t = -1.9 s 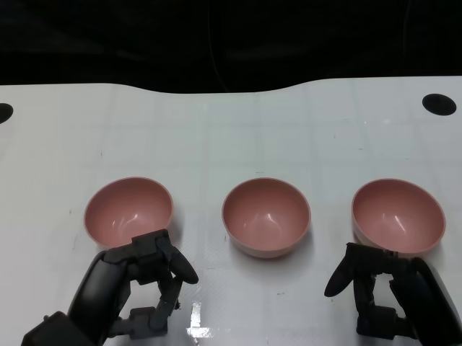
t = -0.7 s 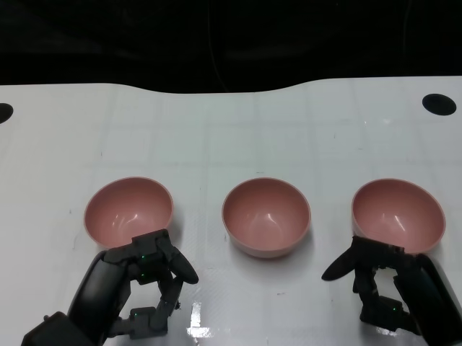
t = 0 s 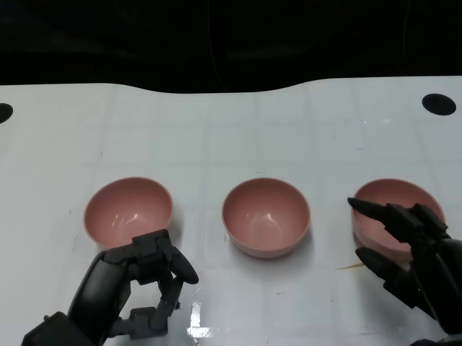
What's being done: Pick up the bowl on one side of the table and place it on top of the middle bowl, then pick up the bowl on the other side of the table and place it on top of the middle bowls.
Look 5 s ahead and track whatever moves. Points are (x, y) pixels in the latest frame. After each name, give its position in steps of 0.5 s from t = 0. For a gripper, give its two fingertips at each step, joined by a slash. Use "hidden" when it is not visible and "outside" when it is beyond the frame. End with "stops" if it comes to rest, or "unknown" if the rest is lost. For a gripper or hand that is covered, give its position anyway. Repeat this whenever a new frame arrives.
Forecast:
pink bowl: (398, 219) (398, 219) (398, 219) (400, 220) (412, 223) (414, 213) (393, 195) (349, 183) (314, 187) (291, 200) (275, 211)
left gripper: (178, 278)/(196, 281) (180, 278)/(197, 281) (180, 279)/(197, 283) (181, 279)/(199, 284) (182, 278)/(199, 282) (183, 278)/(200, 282) (184, 277)/(201, 281) (185, 277)/(202, 282) (187, 278)/(204, 282) (189, 278)/(207, 282) (191, 279)/(209, 283)
right gripper: (357, 250)/(348, 200) (361, 257)/(369, 181) (372, 267)/(374, 200) (376, 265)/(372, 216) (380, 258)/(375, 224) (381, 243)/(376, 216) (362, 229)/(357, 202) (323, 220)/(316, 194) (295, 225)/(285, 201) (277, 239)/(265, 216) (263, 255)/(249, 229)

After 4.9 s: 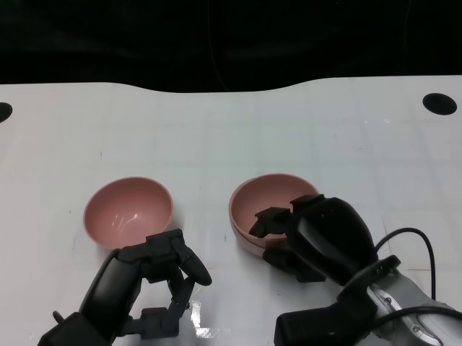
left gripper: (191, 279)/(209, 283) (191, 279)/(210, 284) (191, 277)/(209, 281) (190, 276)/(208, 279) (189, 275)/(207, 278) (188, 273)/(205, 275) (187, 271)/(203, 272) (189, 268)/(203, 254) (194, 267)/(200, 212) (188, 269)/(187, 186) (164, 267)/(171, 186)
right gripper: (263, 254)/(251, 234) (263, 257)/(242, 210) (275, 257)/(253, 197) (290, 260)/(268, 201) (315, 263)/(292, 233) (344, 262)/(315, 261) (360, 265)/(327, 277) (366, 269)/(336, 292) stops

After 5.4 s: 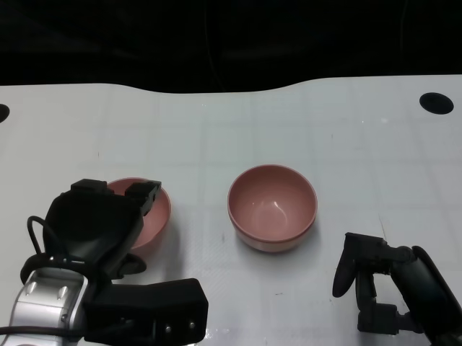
pink bowl: (129, 217) (128, 218) (124, 221) (144, 193) (171, 166) (226, 147) (266, 159) (272, 188) (274, 202) stops
left gripper: (145, 266)/(159, 185) (135, 267)/(150, 210) (138, 267)/(150, 234) (161, 240)/(165, 211) (190, 214)/(188, 187) (238, 197)/(236, 169) (271, 210)/(274, 182) (267, 237)/(284, 202) (265, 250)/(298, 193) (261, 251)/(290, 177) (243, 253)/(264, 182)
right gripper: (362, 270)/(335, 296) (359, 270)/(332, 296) (358, 270)/(330, 296) (358, 270)/(330, 296) (358, 271)/(330, 297) (358, 273)/(329, 299) (356, 276)/(326, 303) stops

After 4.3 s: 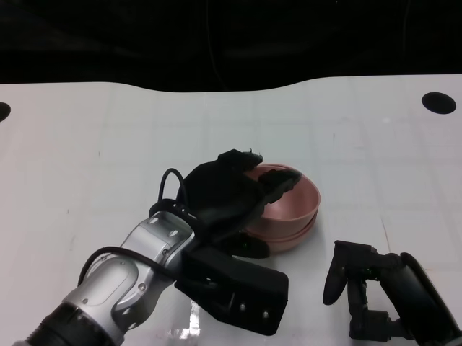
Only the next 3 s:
left gripper: (269, 251)/(300, 174) (251, 252)/(274, 180) (232, 253)/(248, 186) (209, 247)/(229, 228) (195, 258)/(213, 258) (187, 266)/(202, 267) (179, 272)/(193, 272)

